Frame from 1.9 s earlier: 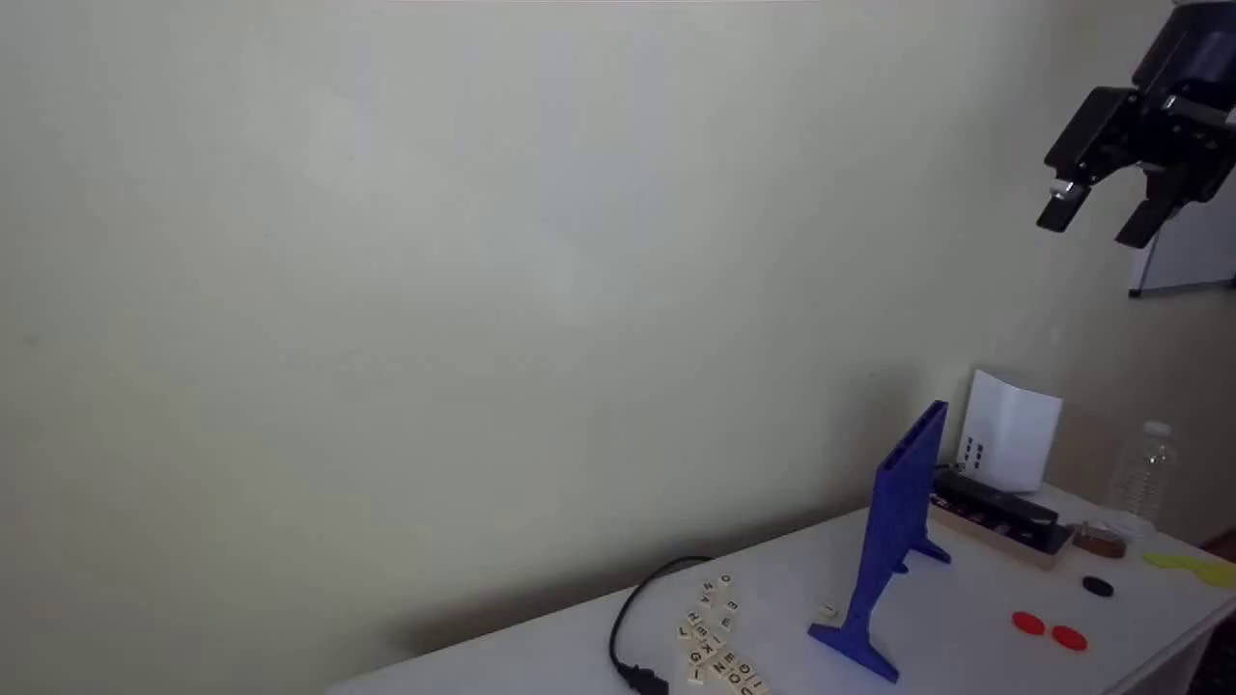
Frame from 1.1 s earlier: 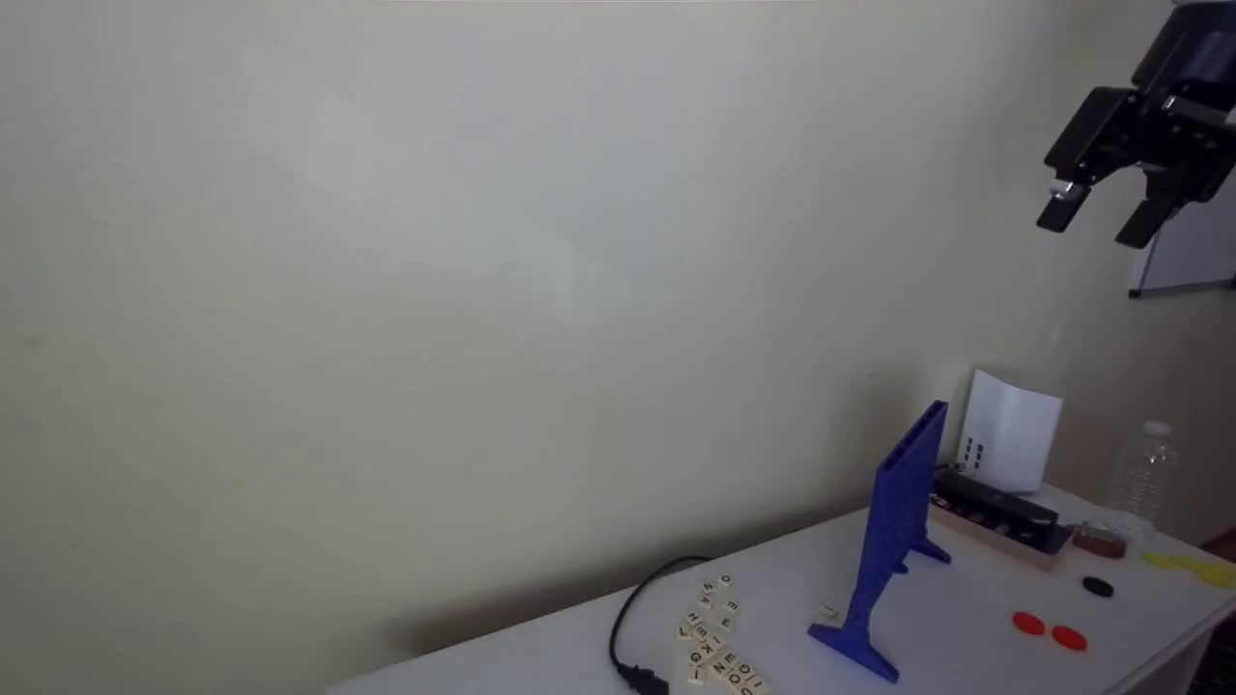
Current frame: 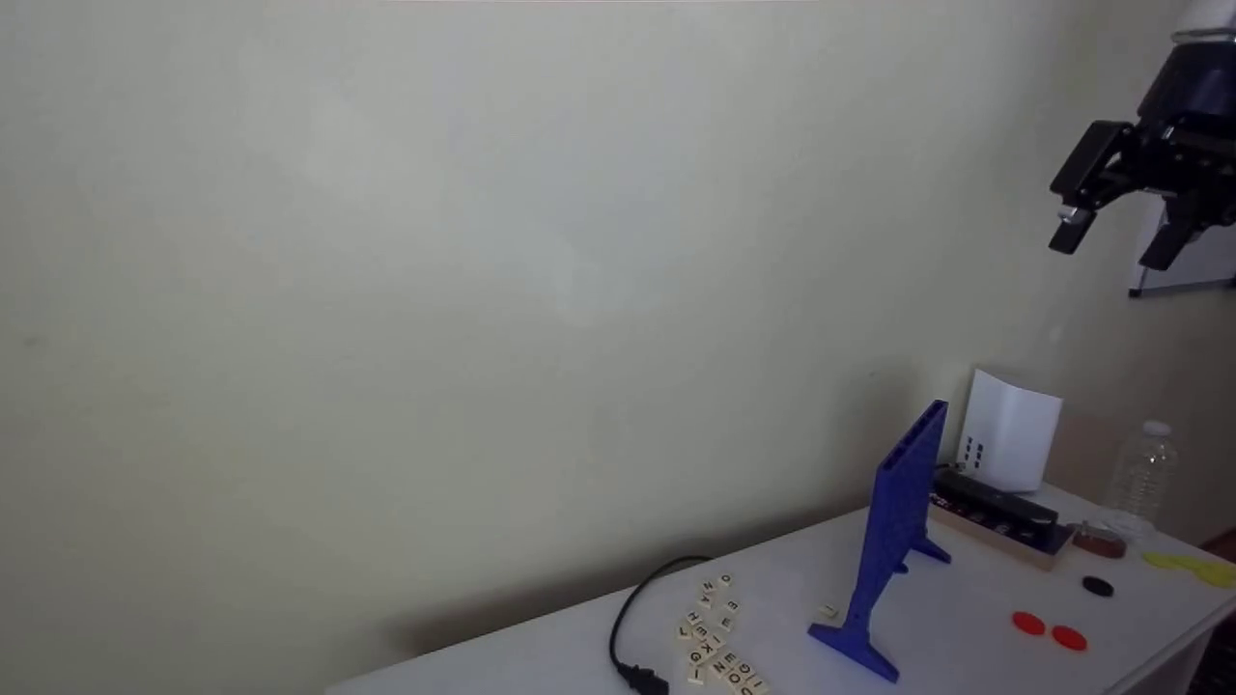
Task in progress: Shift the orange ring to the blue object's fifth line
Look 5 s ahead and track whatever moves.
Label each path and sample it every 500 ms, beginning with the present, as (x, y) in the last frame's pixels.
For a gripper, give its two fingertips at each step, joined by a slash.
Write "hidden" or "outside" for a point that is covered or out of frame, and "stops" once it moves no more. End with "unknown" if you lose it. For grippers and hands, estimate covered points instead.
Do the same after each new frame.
gripper: (1151, 266)/(1065, 251) (1200, 332)/(1102, 316) (1205, 390)/(1103, 376) (1201, 392)/(1100, 377) (1203, 466)/(1104, 461) (1155, 521)/(1074, 521) (1115, 574)/(1044, 577) (1115, 587)/(1045, 590) (1104, 589)/(1040, 594) (1079, 589)/(1024, 595) (1046, 588)/(996, 597)

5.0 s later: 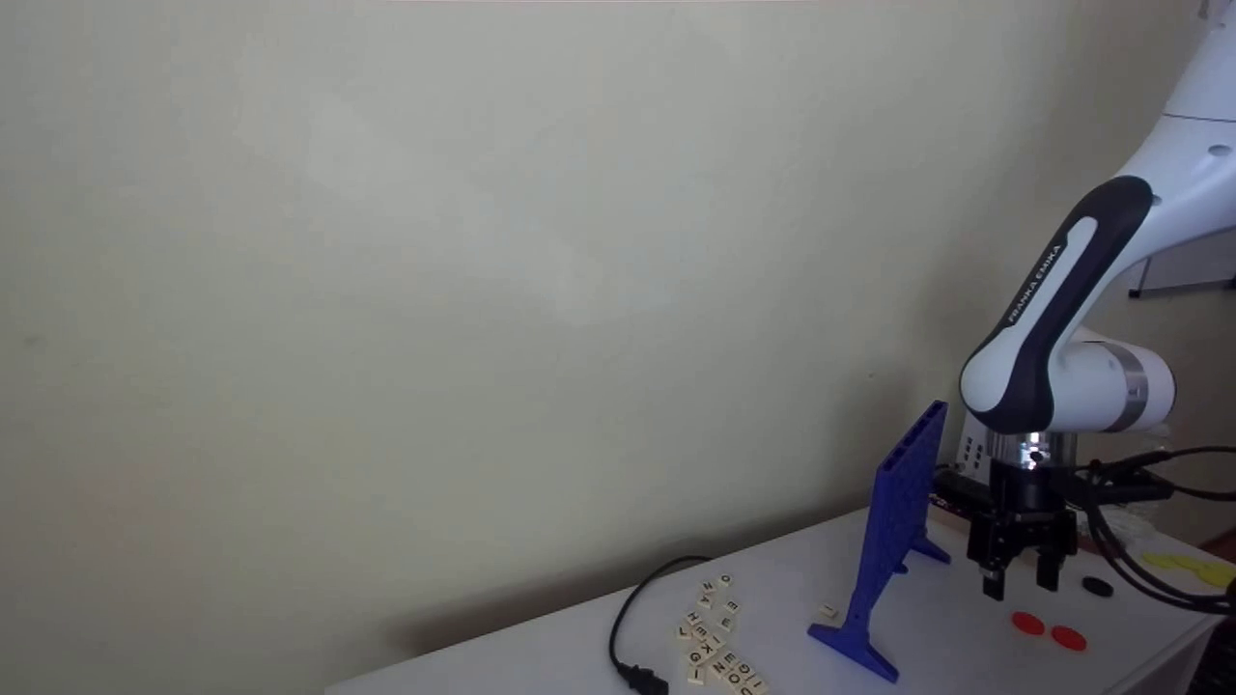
gripper: (1046, 588)/(996, 597) (1039, 591)/(995, 605) (1045, 596)/(1006, 616) (1053, 606)/(1018, 628) (1051, 608)/(1017, 630) (1049, 603)/(1015, 625) (1041, 609)/(1016, 625) (1035, 610)/(1014, 623) (1030, 610)/(1012, 622) stops

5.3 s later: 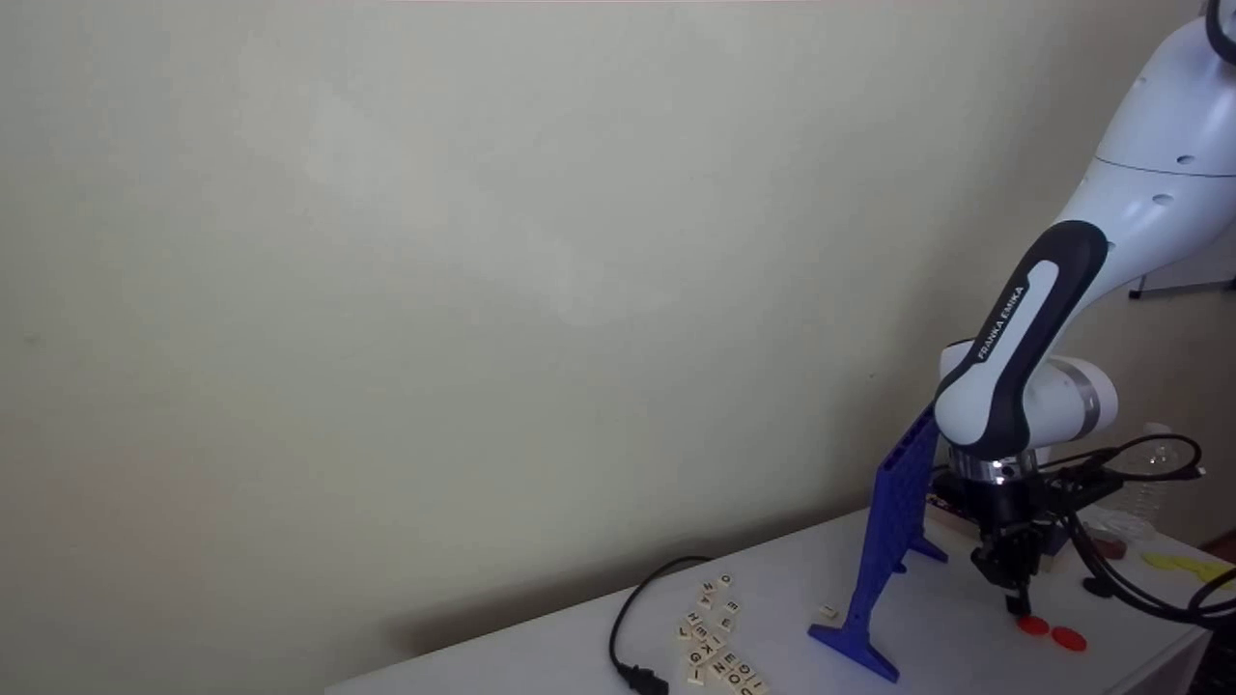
gripper: (1020, 611)/(1020, 611) (1035, 608)/(1018, 619) (1042, 599)/(1007, 621) (1039, 607)/(1008, 629) (1039, 610)/(1009, 630) (1039, 610)/(1012, 632) (1042, 611)/(1019, 635) stops

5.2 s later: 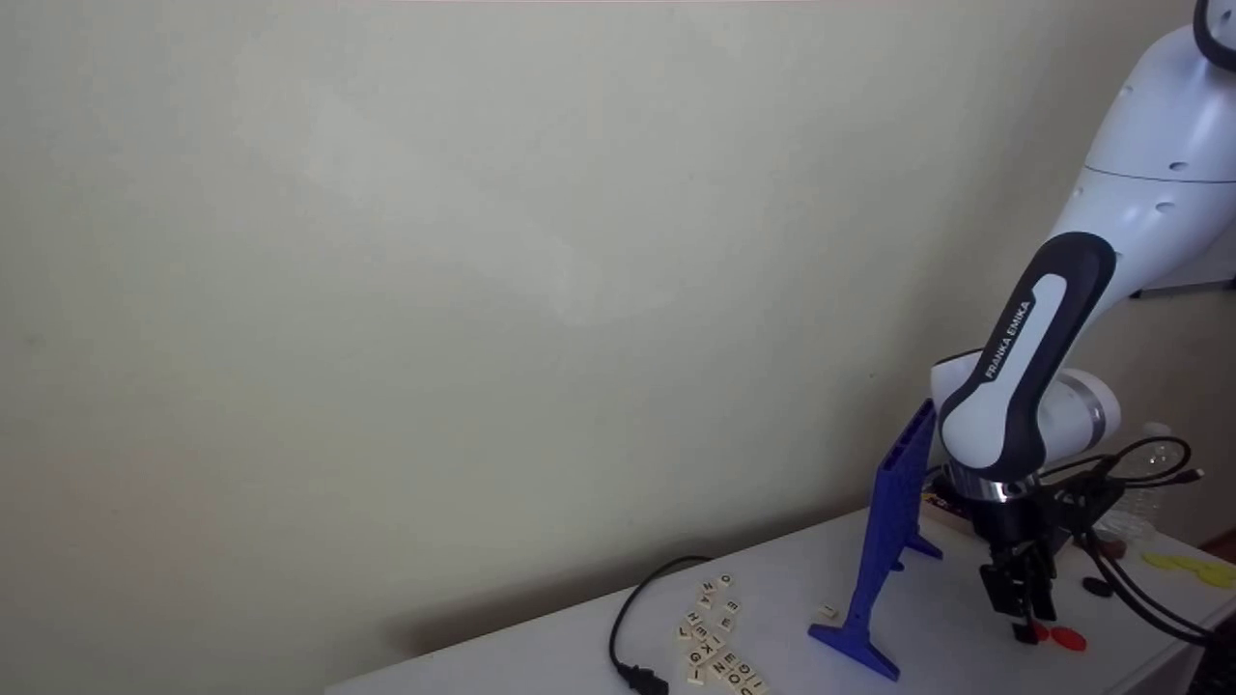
orange disc: (1031, 629) (1031, 629) (1031, 629) (1025, 628) (1019, 616) (1030, 587) (1016, 552) (993, 521) (995, 497) (984, 463) (974, 447)
gripper: (1045, 618)/(1027, 638) (1045, 617)/(1025, 638) (1040, 618)/(1024, 632) (1028, 617)/(1016, 627) (1020, 607)/(1008, 615) (1036, 580)/(1023, 587) (1022, 541)/(1011, 548) (991, 507)/(981, 513) (999, 485)/(989, 489) (987, 451)/(978, 455) (970, 429)/(963, 433)

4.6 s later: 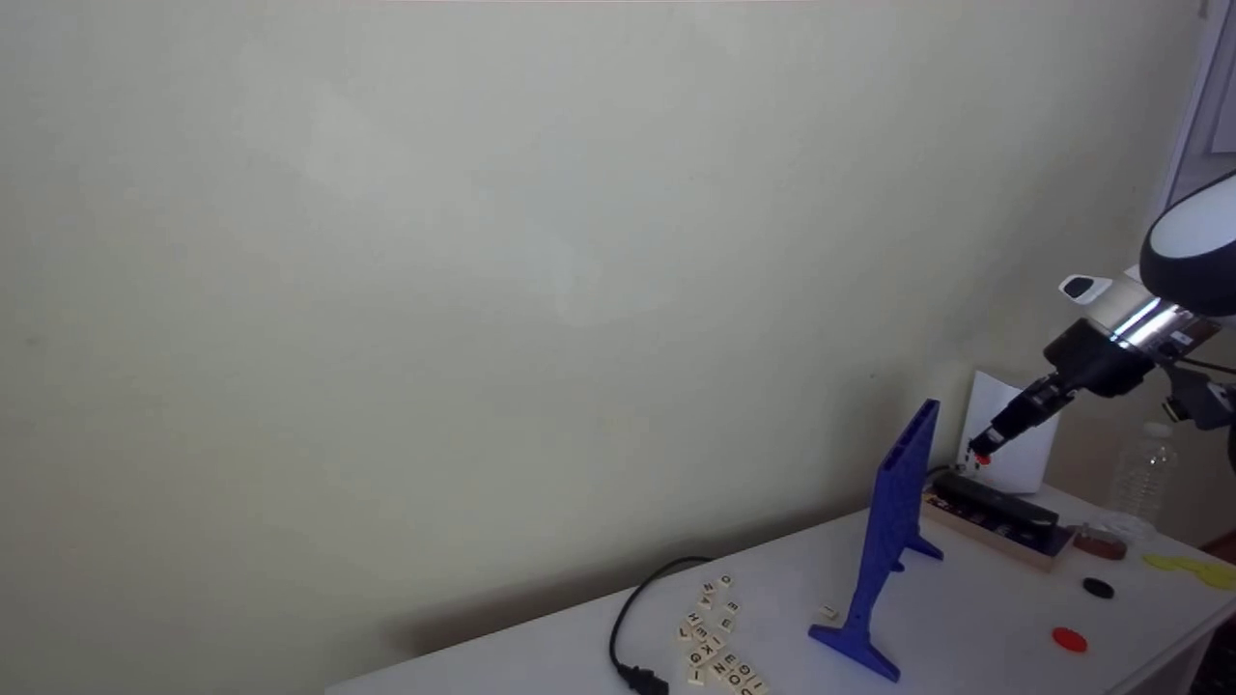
orange disc: (981, 456) (972, 445) (964, 434) (954, 423) (942, 413) (938, 407) (935, 405) (935, 405) (935, 407) (942, 404) (948, 400)
gripper: (983, 446)/(975, 450) (967, 426)/(961, 430) (966, 424)/(959, 428) (954, 415)/(948, 419) (943, 405)/(938, 408) (939, 397)/(934, 399) (938, 397)/(933, 399) (938, 397)/(933, 400) (938, 398)/(933, 401) (945, 395)/(940, 397) (951, 391)/(946, 394)

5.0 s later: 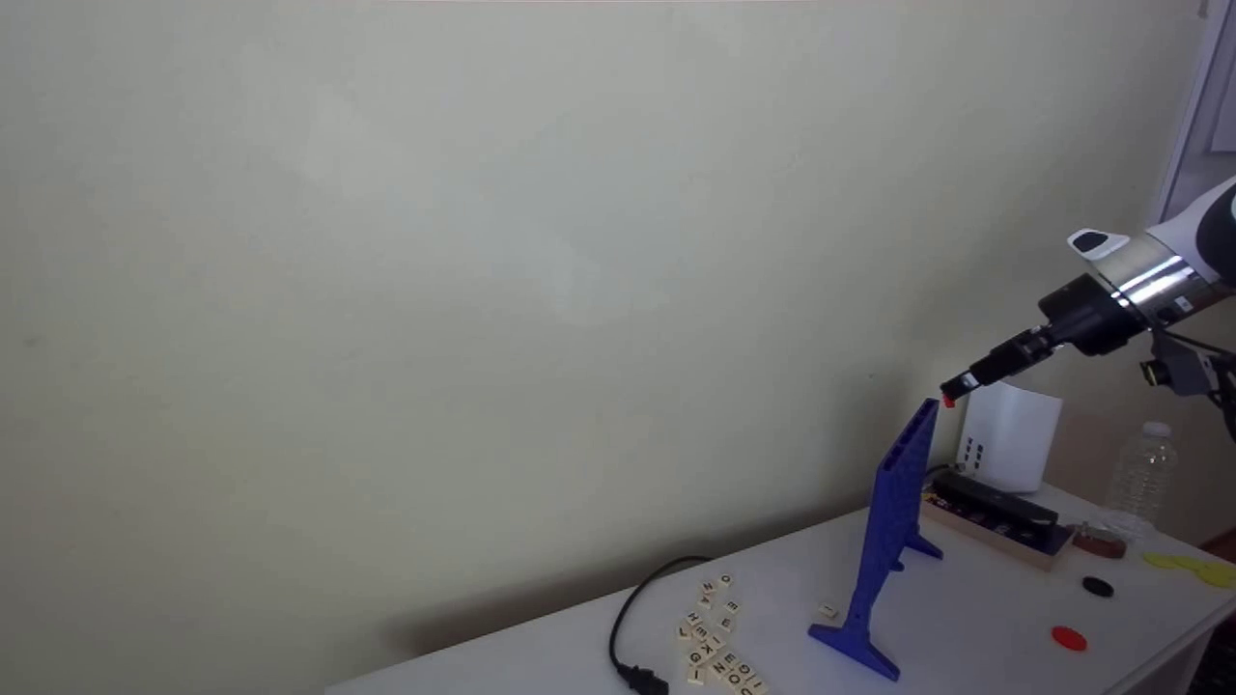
orange disc: (948, 400) (952, 405) (946, 407) (939, 409) (932, 411) (927, 413) (923, 412) (919, 414) stops
gripper: (951, 391)/(946, 394) (954, 396)/(949, 400) (942, 395)/(938, 399) (936, 397)/(931, 401) (935, 403)/(930, 407) (930, 404)/(925, 408) (924, 402)/(919, 406) (920, 403)/(915, 407) stops

